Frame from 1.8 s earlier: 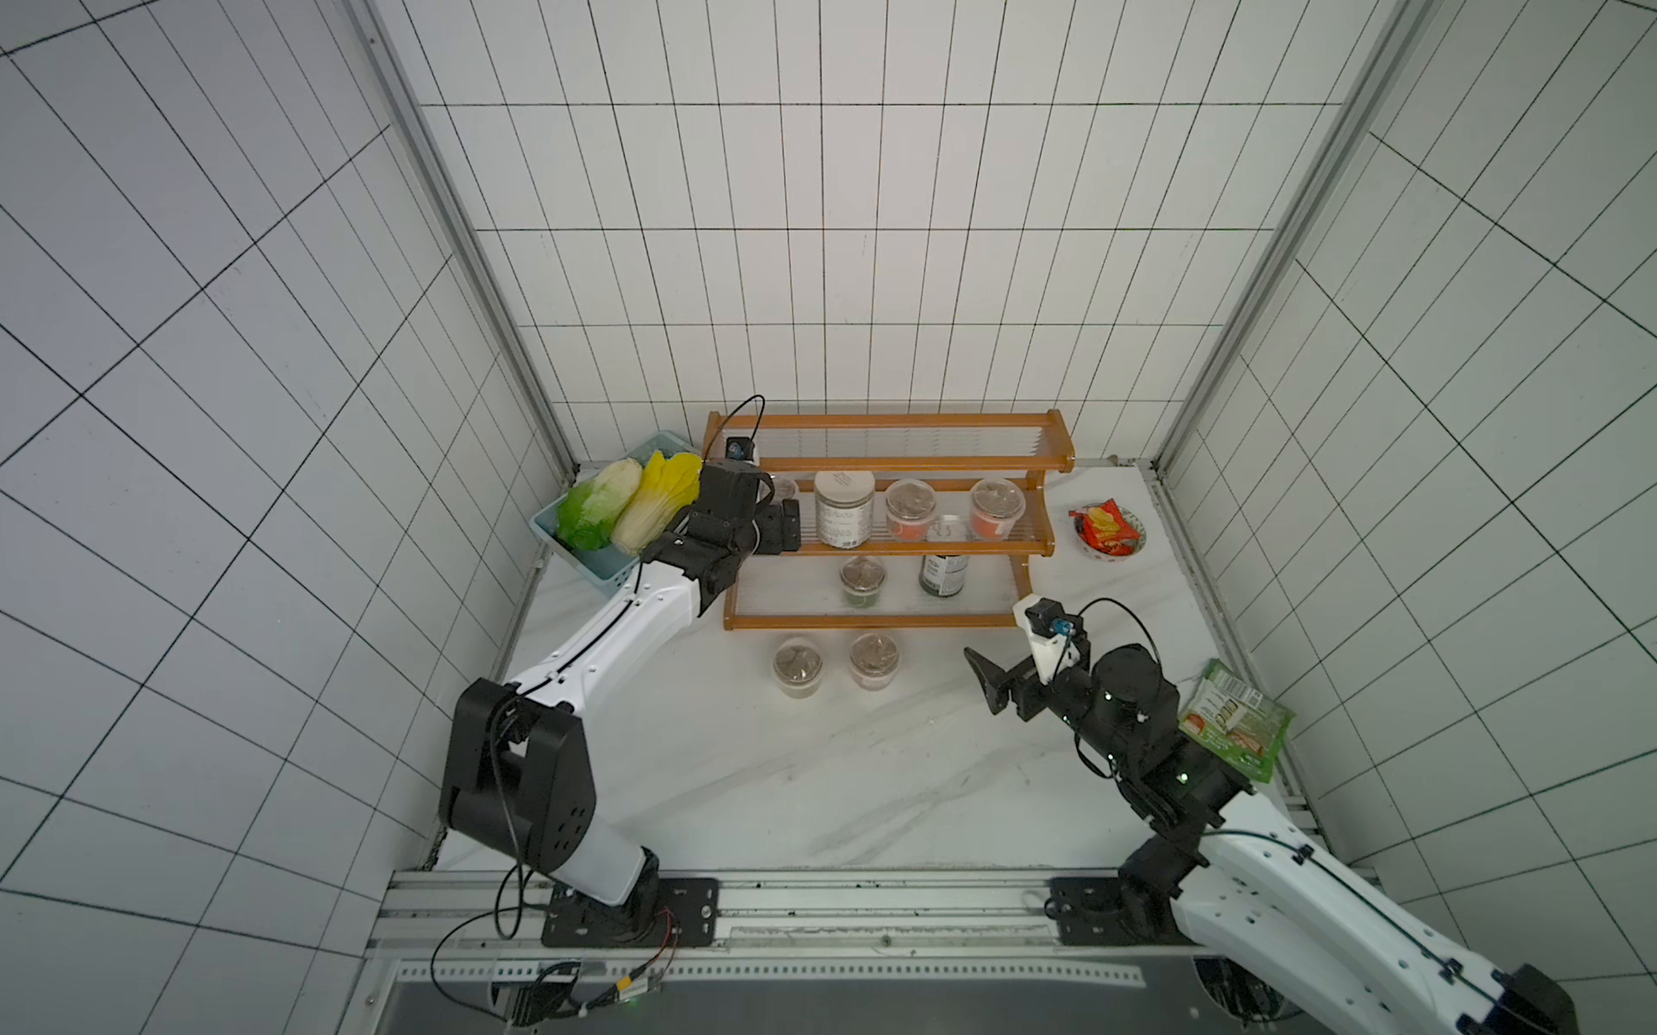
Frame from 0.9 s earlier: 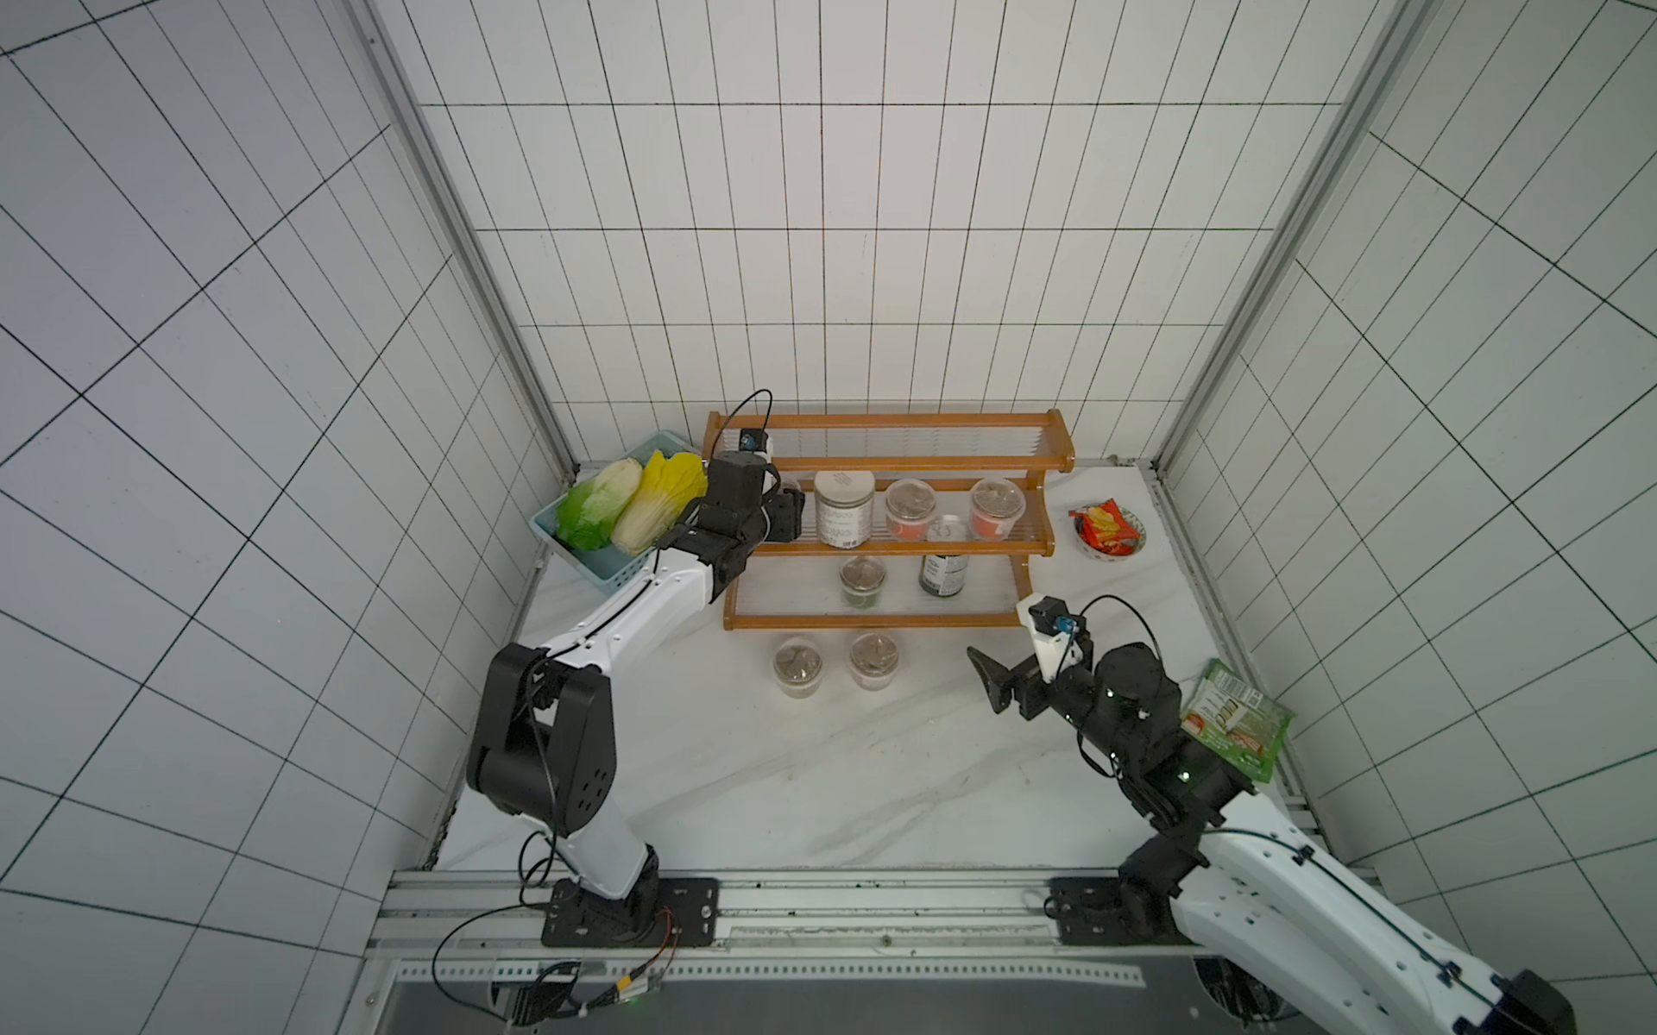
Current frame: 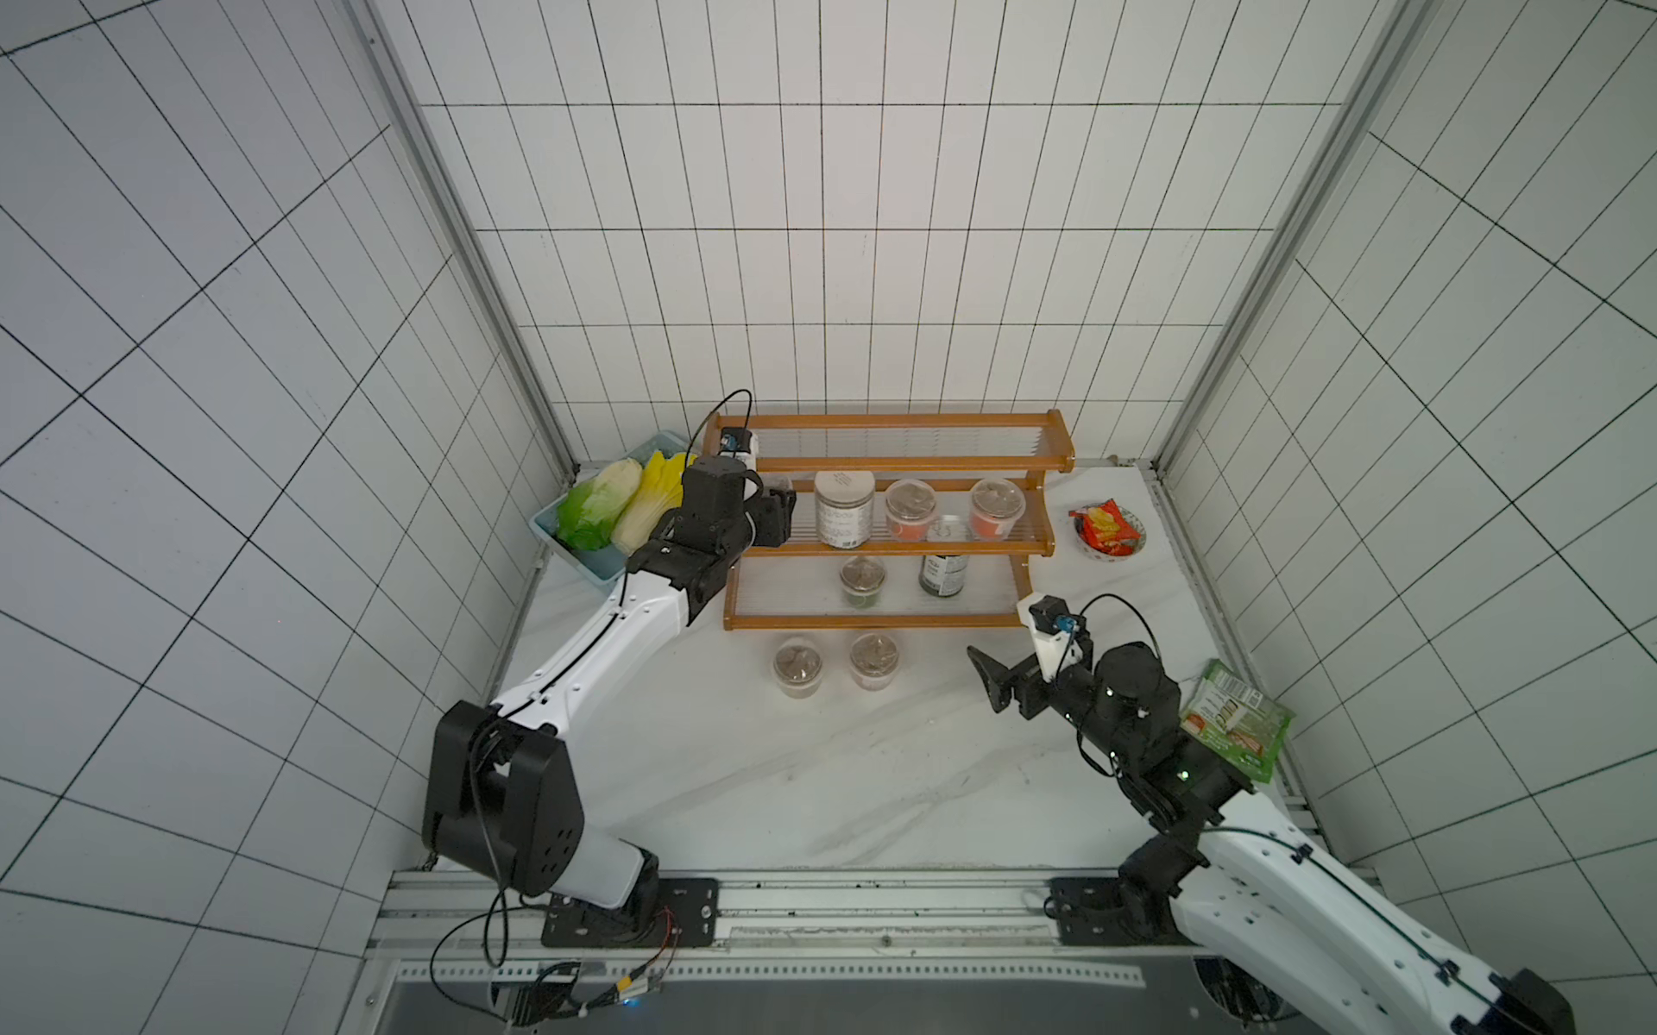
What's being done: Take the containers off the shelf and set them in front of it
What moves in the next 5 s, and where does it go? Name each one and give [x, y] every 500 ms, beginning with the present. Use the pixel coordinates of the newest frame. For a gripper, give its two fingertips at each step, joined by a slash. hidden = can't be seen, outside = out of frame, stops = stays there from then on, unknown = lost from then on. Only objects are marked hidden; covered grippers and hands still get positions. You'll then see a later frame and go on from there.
small clear jar with red label: [771, 507] [815, 569] [881, 640] hidden hidden hidden [961, 647] hidden hidden hidden hidden
robot's left gripper: [749, 496]/[788, 497] [752, 549]/[791, 552] [860, 634]/[898, 646] [929, 668]/[965, 680] [940, 658]/[974, 670] [950, 641]/[983, 653] [937, 654]/[974, 669] [937, 638]/[985, 655] [934, 650]/[980, 666] [944, 646]/[979, 658] [949, 648]/[976, 658]
robot's right gripper: [970, 649]/[1027, 612] [972, 649]/[1029, 613] [1063, 600]/[1142, 591] [1090, 604]/[1173, 603] [1094, 604]/[1177, 603] [1092, 605]/[1175, 603] [1089, 603]/[1171, 600] [1084, 604]/[1164, 600] stops

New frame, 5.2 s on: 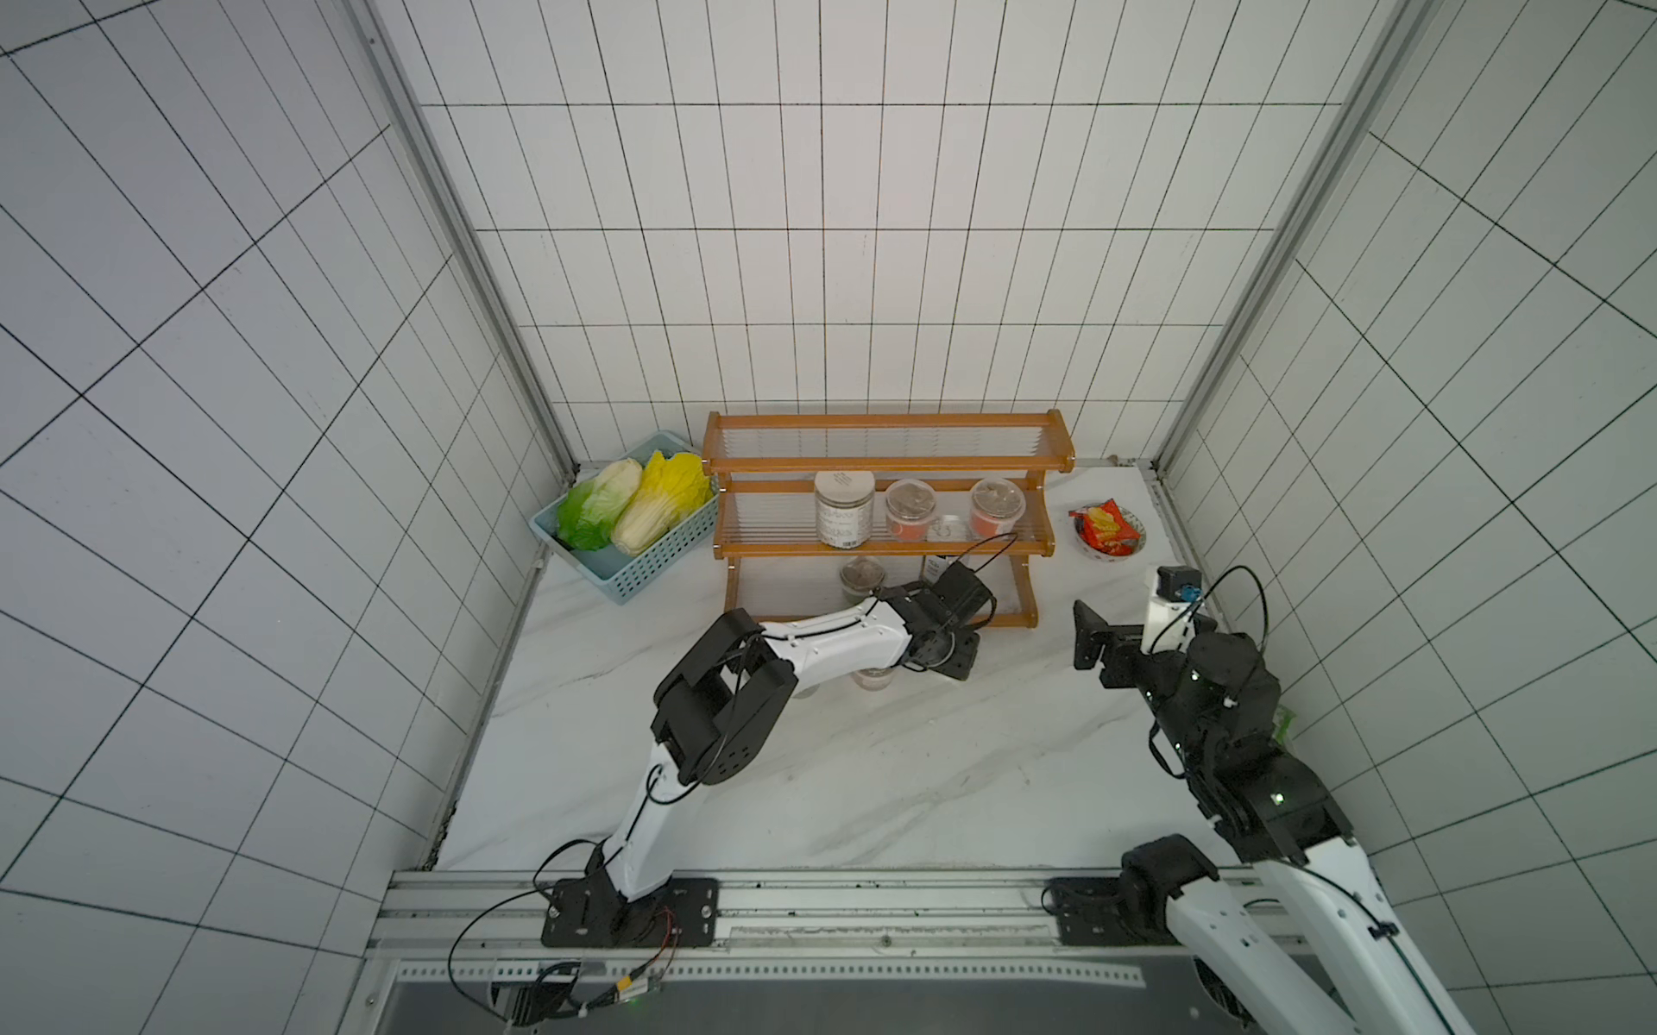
robot's left gripper: [942, 651]/[969, 661] [965, 645]/[990, 656] [975, 640]/[1001, 653] [973, 640]/[1000, 655] [970, 642]/[1002, 659] [961, 658]/[995, 677] [955, 656]/[999, 680] [968, 608]/[1019, 632] [969, 624]/[1013, 650] [962, 633]/[1001, 656] [949, 640]/[987, 662]

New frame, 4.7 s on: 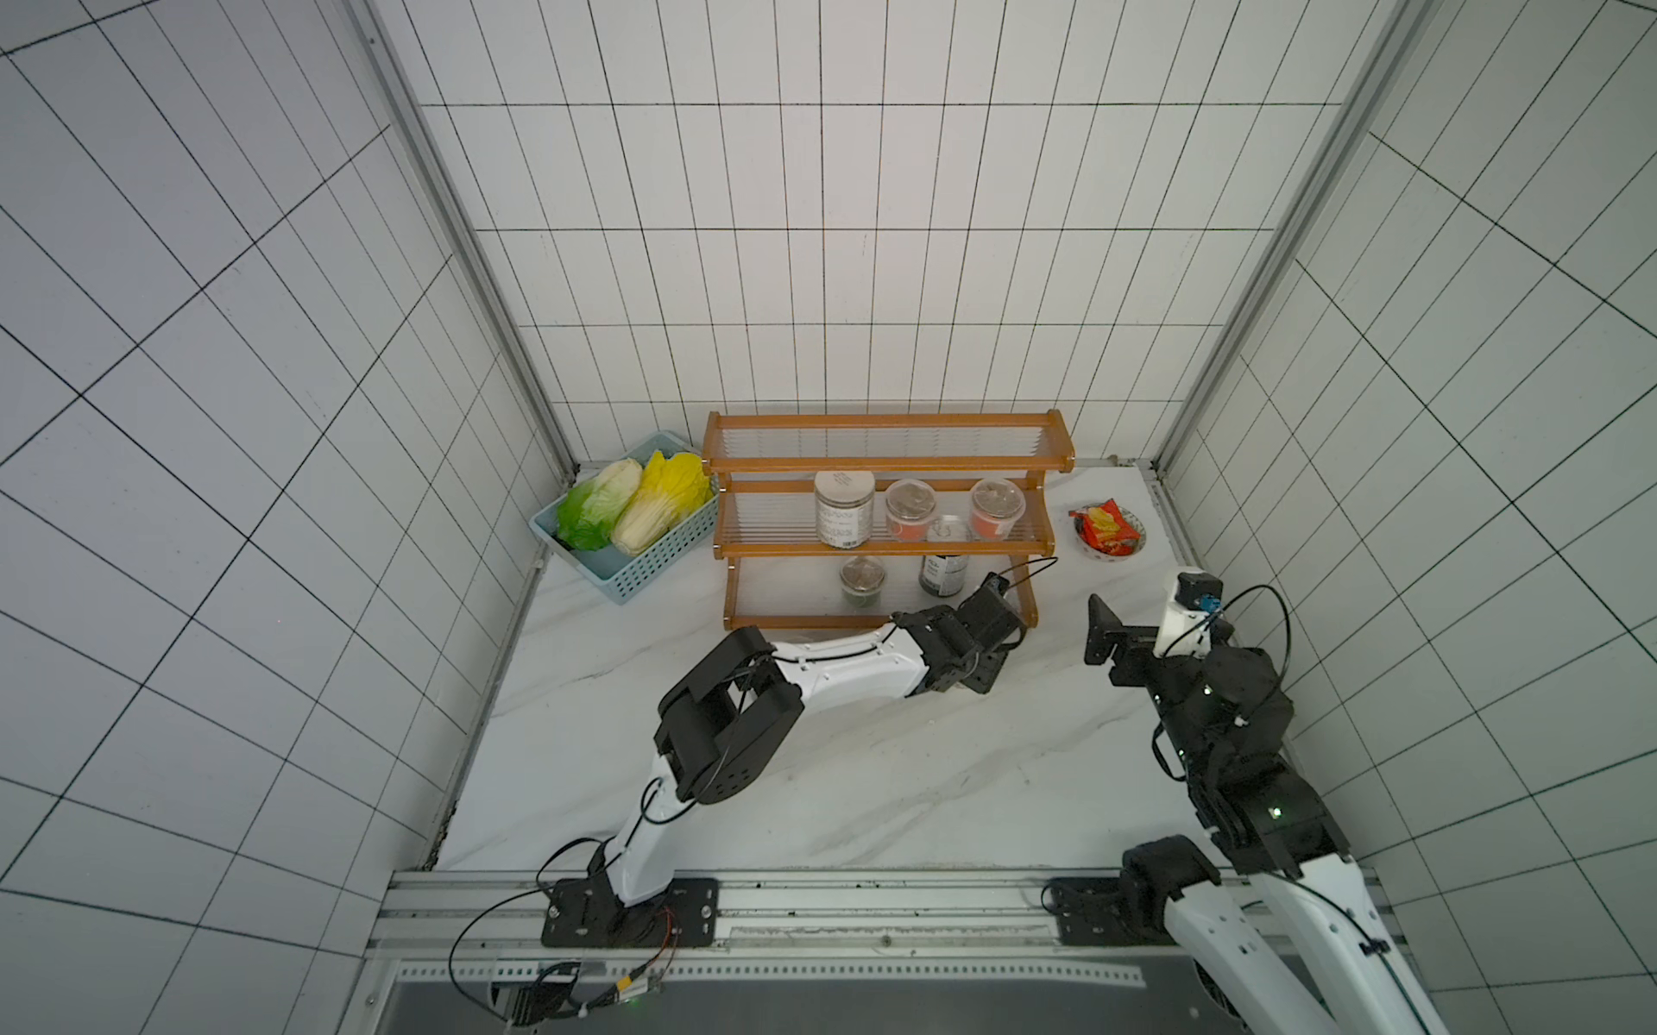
large jar with white lid: [844, 507] [844, 507] [844, 507] [844, 507] [844, 507] [844, 507] [846, 507] [850, 511] [865, 557] [969, 637] [1028, 667]
robot's left gripper: [954, 639]/[991, 661] [947, 638]/[984, 660] [931, 629]/[975, 656] [908, 599]/[959, 622] [808, 557]/[866, 571] [807, 505]/[869, 518] [815, 493]/[875, 503] [823, 495]/[869, 503] [827, 547]/[877, 564] [954, 638]/[1001, 671] [1015, 645]/[1056, 682]
robot's right gripper: [1092, 598]/[1171, 600] [1089, 598]/[1167, 600] [1075, 602]/[1150, 598] [1059, 604]/[1131, 597] [1033, 604]/[1098, 591] [1024, 602]/[1087, 590] [1024, 601]/[1087, 589] [1026, 599]/[1089, 587] [1037, 602]/[1103, 591] [1104, 594]/[1186, 598] [1130, 596]/[1219, 605]

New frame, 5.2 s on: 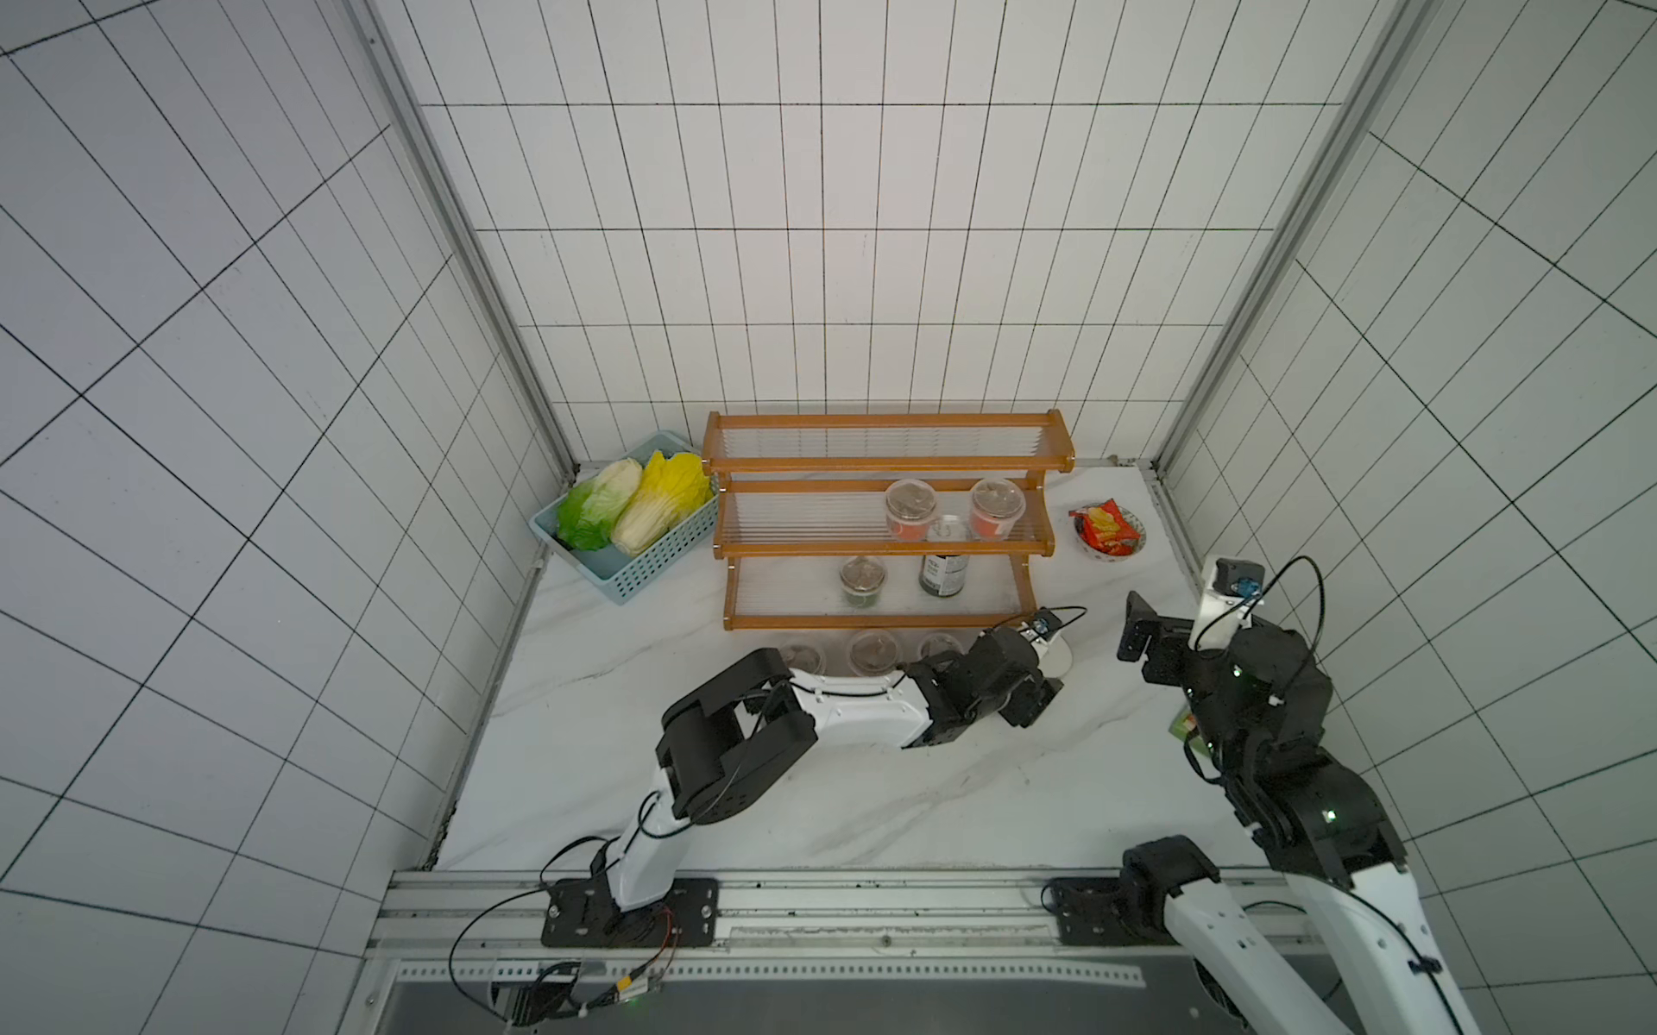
clear tub with red label: [909, 510] [909, 510] [909, 510] [909, 510] [909, 510] [910, 509] [914, 510] [890, 563] [834, 670] [799, 737] [798, 740]
robot's left gripper: [1013, 645]/[1052, 681] [1004, 633]/[1046, 670] [993, 601]/[1049, 649] [825, 594]/[886, 621] [777, 607]/[839, 620] [778, 611]/[839, 623] [775, 609]/[836, 620] [744, 599]/[806, 601] [722, 590]/[785, 586] stops
robot's right gripper: [1130, 596]/[1218, 605] [1124, 597]/[1211, 604] [1091, 594]/[1171, 593] [976, 558]/[1034, 538] [895, 529]/[952, 509] [884, 508]/[940, 488] [885, 505]/[933, 486] [864, 567]/[906, 531] [787, 744]/[809, 686] [774, 767]/[793, 702] [812, 724]/[843, 655]

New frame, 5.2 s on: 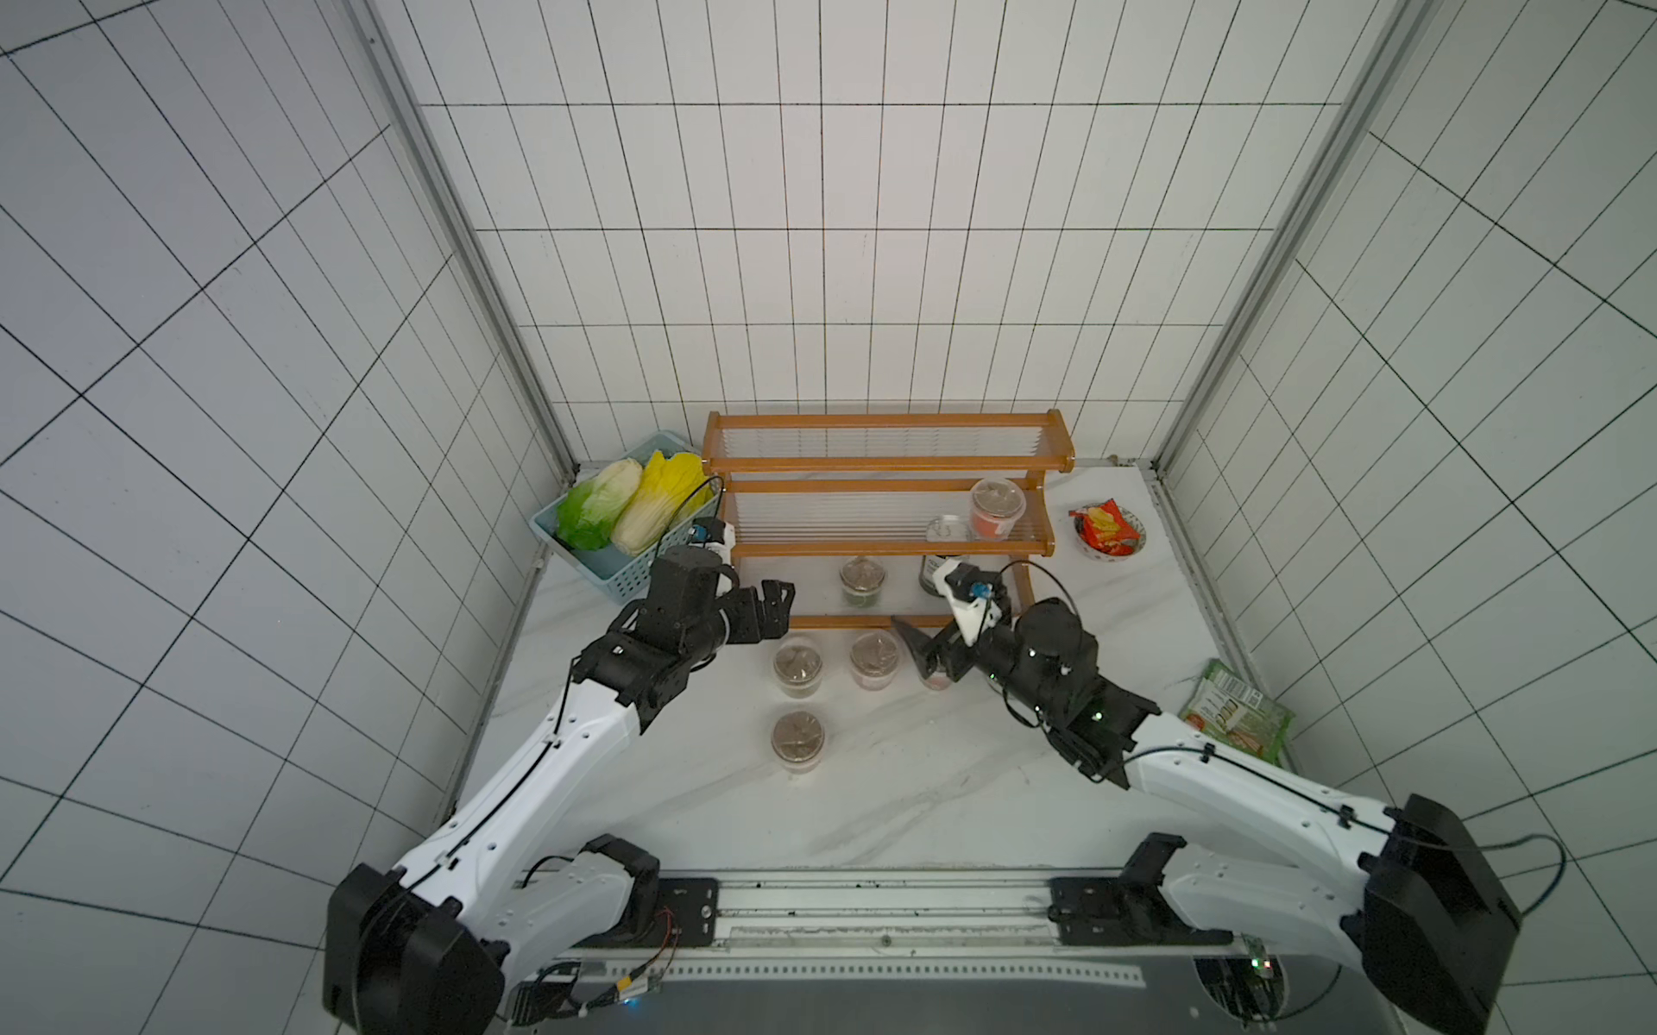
clear tub with red label: [994, 507] [994, 507] [994, 507] [994, 505] [992, 505] [986, 512] [941, 576] [884, 713] [878, 732] stops
robot's right gripper: [892, 618]/[944, 572] [1000, 516]/[1064, 503] [976, 504]/[1033, 488] [971, 493]/[1021, 477] [971, 499]/[1014, 484] [969, 494]/[1011, 477] [919, 574]/[956, 540] [858, 742]/[883, 692] [855, 752]/[880, 703] [859, 767]/[889, 710] [879, 719]/[920, 661]

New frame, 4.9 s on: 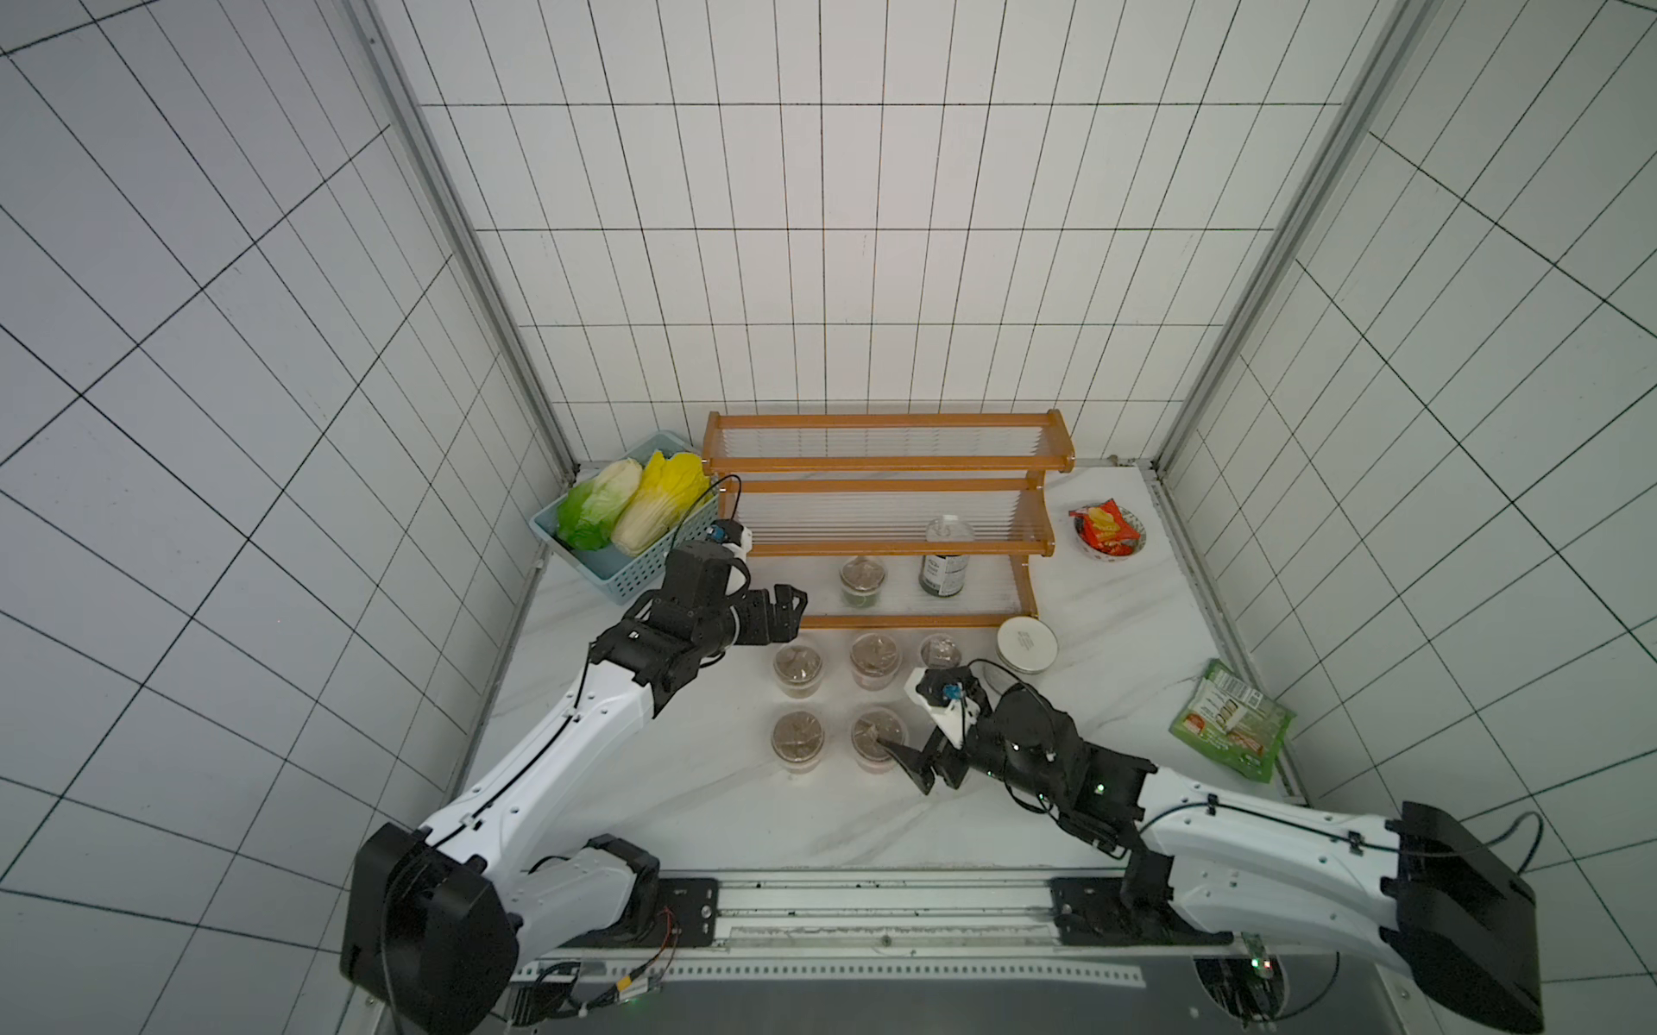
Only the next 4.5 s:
clear tub with dark contents: [862, 582] [862, 582] [862, 582] [860, 582] [857, 580] [859, 582] [852, 593] [826, 595] [888, 639] [959, 728]
robot's right gripper: [878, 741]/[916, 679] [849, 619]/[901, 584] [844, 594]/[894, 566] [840, 581]/[890, 556] [836, 572]/[883, 548] [838, 573]/[879, 551] [828, 589]/[868, 564] [801, 591]/[841, 560] [860, 645]/[902, 605] [933, 734]/[979, 698]

